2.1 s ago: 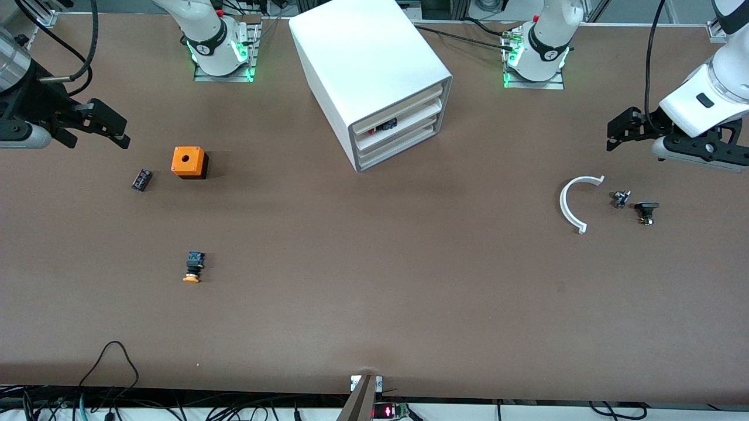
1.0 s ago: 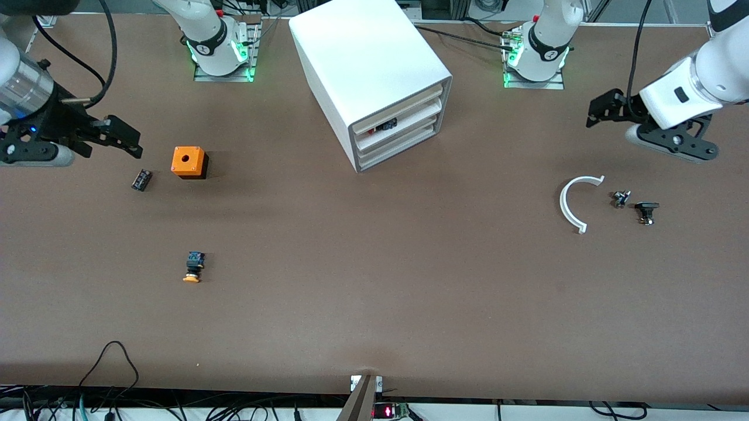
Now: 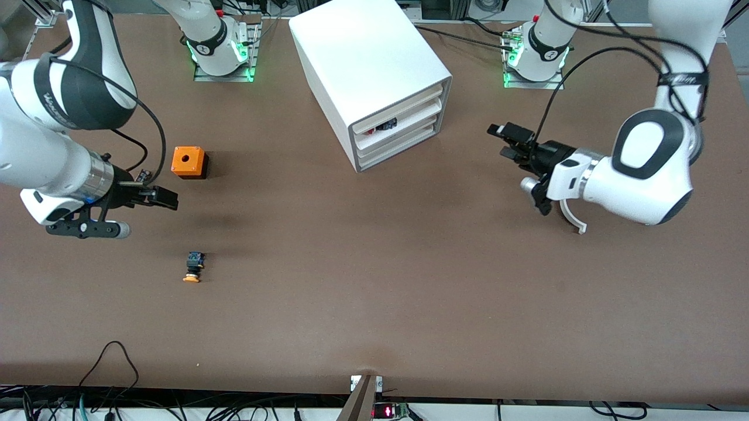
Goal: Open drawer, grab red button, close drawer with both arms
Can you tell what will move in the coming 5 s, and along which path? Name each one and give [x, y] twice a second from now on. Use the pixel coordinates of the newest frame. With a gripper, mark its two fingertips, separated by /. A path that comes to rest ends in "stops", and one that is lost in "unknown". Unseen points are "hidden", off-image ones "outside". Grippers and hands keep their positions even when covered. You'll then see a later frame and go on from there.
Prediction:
red push button: [384, 125] [384, 125] [384, 125] [384, 125] [384, 125] [384, 126] [396, 147] [421, 180] stops
white drawer: [378, 90] [378, 90] [378, 90] [378, 90] [378, 90] [378, 91] [390, 112] [415, 146] stops
robot's left gripper: [489, 129]/[500, 150] [456, 139]/[459, 161] [432, 126]/[433, 143] [422, 113]/[422, 128] [414, 111]/[415, 124] [412, 115]/[413, 118] [426, 138]/[427, 141] [452, 169]/[452, 176] [466, 161]/[470, 179] [492, 167]/[510, 181] [532, 184]/[566, 199]
robot's right gripper: [135, 205]/[174, 207] [166, 219]/[203, 224] [196, 218]/[231, 227] [219, 214]/[252, 228] [235, 214]/[266, 233] [247, 213]/[276, 235] [268, 214]/[295, 239] [301, 211]/[326, 238] [332, 199]/[356, 226] [363, 187]/[386, 214] [392, 179]/[414, 205]

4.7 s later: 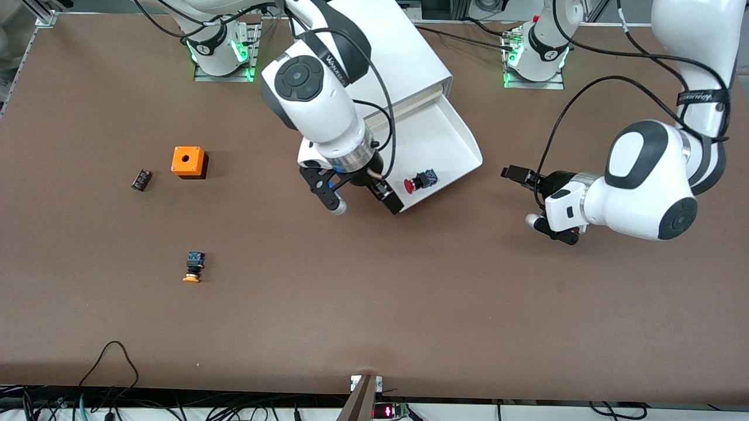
red push button: [421, 180] [421, 180] [421, 180] [421, 180] [421, 180] [405, 191] [384, 205] [363, 218] [291, 254] [257, 264] [241, 268]
white drawer: [415, 146] [415, 146] [415, 146] [415, 146] [415, 146] [415, 146] [415, 146] [415, 146] [415, 146] [404, 129] [390, 109]
robot's left gripper: [504, 173]/[531, 186] [540, 192]/[577, 208] [547, 221]/[586, 235] [544, 226]/[583, 234] [543, 227]/[582, 233] [529, 233]/[565, 229] [492, 234]/[522, 225] [466, 217]/[494, 204] [442, 201]/[469, 188] [426, 179]/[453, 166] [409, 155]/[437, 143]
robot's right gripper: [374, 184]/[397, 210] [400, 178]/[421, 203] [408, 173]/[429, 198] [414, 166]/[435, 189] [417, 172]/[429, 185] [421, 169]/[430, 179] [412, 176]/[423, 186] [358, 211]/[372, 218] [292, 244]/[307, 248] [253, 256]/[268, 259] [233, 265]/[247, 266]

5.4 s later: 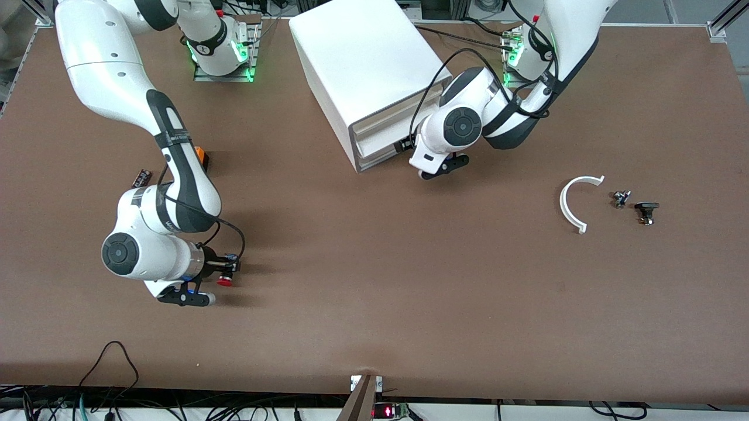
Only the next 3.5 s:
robot's left gripper: [403, 144]/[431, 133] [398, 137]/[426, 126] [397, 137]/[425, 127] [426, 164]/[458, 160] [492, 192]/[529, 200] [560, 200]/[601, 215] [598, 172]/[643, 185] [603, 146]/[649, 156]
robot's right gripper: [223, 265]/[237, 266] [220, 261]/[232, 263] [219, 263]/[237, 264] [191, 271]/[223, 272] [158, 257]/[196, 257] [122, 223]/[165, 225] [96, 174]/[141, 177] [103, 153]/[148, 155]

